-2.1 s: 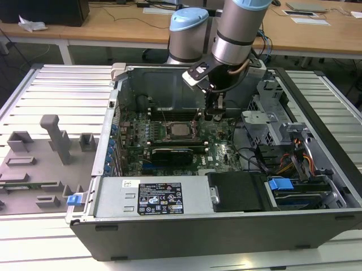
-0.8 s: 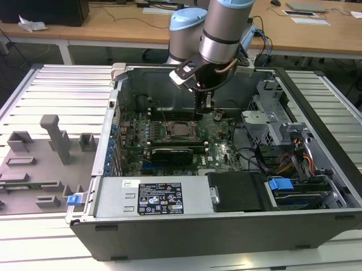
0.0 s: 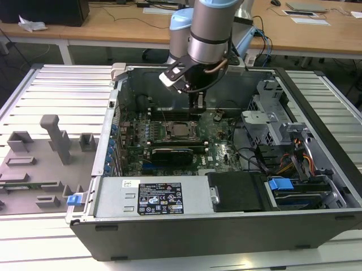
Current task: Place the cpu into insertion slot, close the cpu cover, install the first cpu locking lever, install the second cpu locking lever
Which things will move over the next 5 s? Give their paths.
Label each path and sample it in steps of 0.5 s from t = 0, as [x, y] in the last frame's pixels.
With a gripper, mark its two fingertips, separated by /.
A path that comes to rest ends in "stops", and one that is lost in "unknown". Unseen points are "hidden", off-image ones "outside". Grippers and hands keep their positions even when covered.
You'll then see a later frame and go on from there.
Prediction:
gripper: [193, 119]/[193, 119] [188, 120]/[188, 120] [185, 123]/[185, 123] [182, 125]/[182, 125] stops

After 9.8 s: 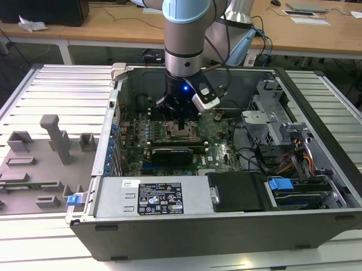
metal cpu locking lever: [186, 128] [183, 131] [181, 134] stops
gripper: [182, 128]/[181, 128] [177, 129]/[177, 129] [174, 130]/[174, 130] stops

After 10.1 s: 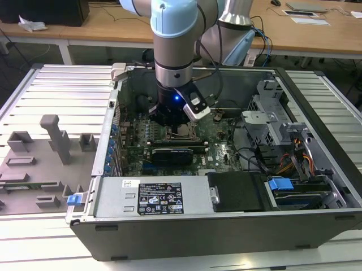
gripper: [175, 134]/[175, 134] [175, 134]/[175, 134] [175, 133]/[175, 133] [176, 131]/[175, 131] [179, 131]/[179, 131] [182, 129]/[182, 129] [183, 125]/[182, 125] stops

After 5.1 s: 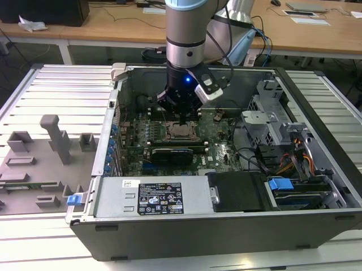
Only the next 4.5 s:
gripper: [183, 123]/[183, 123] [183, 117]/[183, 117] [183, 116]/[183, 116] [180, 116]/[180, 116] [173, 116]/[173, 116] [167, 116]/[167, 116] [162, 116]/[162, 116] [158, 114]/[157, 114] [155, 109]/[155, 109] [155, 104]/[155, 104]

